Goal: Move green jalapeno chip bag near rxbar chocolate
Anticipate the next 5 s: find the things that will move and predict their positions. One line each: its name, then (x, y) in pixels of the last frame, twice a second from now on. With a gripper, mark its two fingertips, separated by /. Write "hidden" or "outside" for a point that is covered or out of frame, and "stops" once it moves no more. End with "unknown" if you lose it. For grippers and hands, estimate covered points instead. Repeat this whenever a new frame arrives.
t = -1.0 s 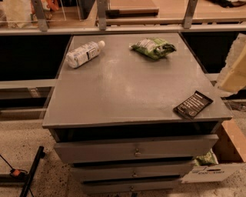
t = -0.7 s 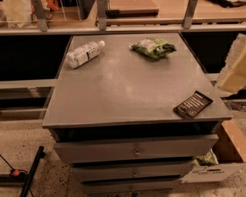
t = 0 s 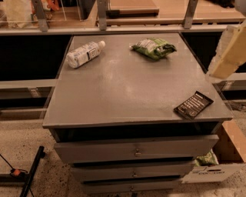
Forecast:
green jalapeno chip bag: (153, 48) (153, 48) (153, 48) (153, 48) (153, 48) (153, 48) (153, 48) (154, 48) (155, 47) (159, 46) (167, 48)
robot gripper with yellow fingers: (213, 79)/(238, 3) (204, 70)/(220, 1) (196, 65)/(205, 5) (189, 65)/(195, 9) (177, 66)/(182, 15) (165, 67)/(170, 22) (160, 68)/(165, 28) (159, 65)/(164, 33) (159, 55)/(163, 40) (164, 51)/(167, 41) (175, 49)/(176, 41)

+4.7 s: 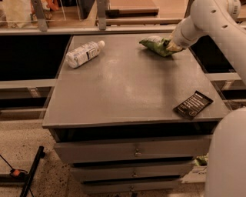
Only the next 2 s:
green jalapeno chip bag: (161, 46) (170, 49) (178, 53) (184, 58) (190, 62)
robot gripper with yellow fingers: (167, 49)/(169, 40) (180, 50)/(180, 41) (188, 52)/(188, 44) (195, 56)/(195, 47) (202, 60)/(202, 50)

